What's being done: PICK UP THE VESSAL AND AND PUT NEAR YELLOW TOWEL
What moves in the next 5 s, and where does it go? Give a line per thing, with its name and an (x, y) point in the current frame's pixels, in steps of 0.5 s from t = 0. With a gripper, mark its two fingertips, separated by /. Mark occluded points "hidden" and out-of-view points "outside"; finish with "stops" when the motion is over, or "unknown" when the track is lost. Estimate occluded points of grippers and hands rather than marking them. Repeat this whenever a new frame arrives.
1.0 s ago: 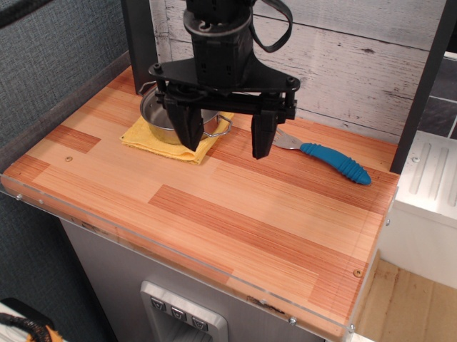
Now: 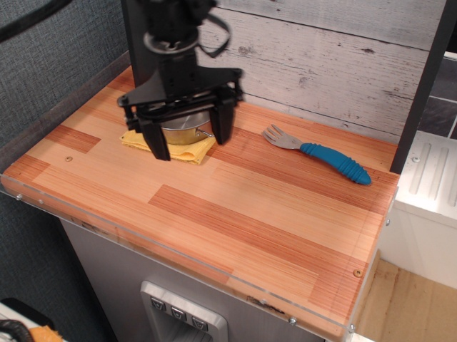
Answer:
steel pot with two handles: (183, 112) (183, 112) (183, 112) (183, 112) (186, 110) (186, 105) (182, 85) (227, 110) (282, 162) (318, 204) (326, 222)
black robot gripper: (165, 160)/(222, 143) (146, 143)/(190, 118) (145, 135)/(182, 110) (146, 140)/(176, 117) (156, 138)/(166, 128) (156, 128)/(165, 119) (151, 110)/(160, 100) (182, 127)/(194, 119) (226, 172)/(241, 166) (261, 209)/(275, 206) (269, 228)/(281, 226)

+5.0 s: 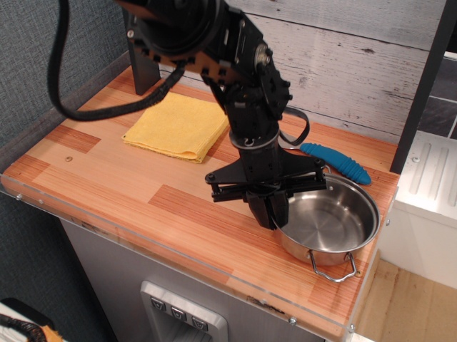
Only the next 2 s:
steel pot with two handles: (326, 222) (315, 225) stops
black robot gripper: (269, 228)/(281, 226) (253, 230)/(277, 226) (229, 214)/(288, 207) (186, 171)/(250, 161) (100, 132)/(161, 120)

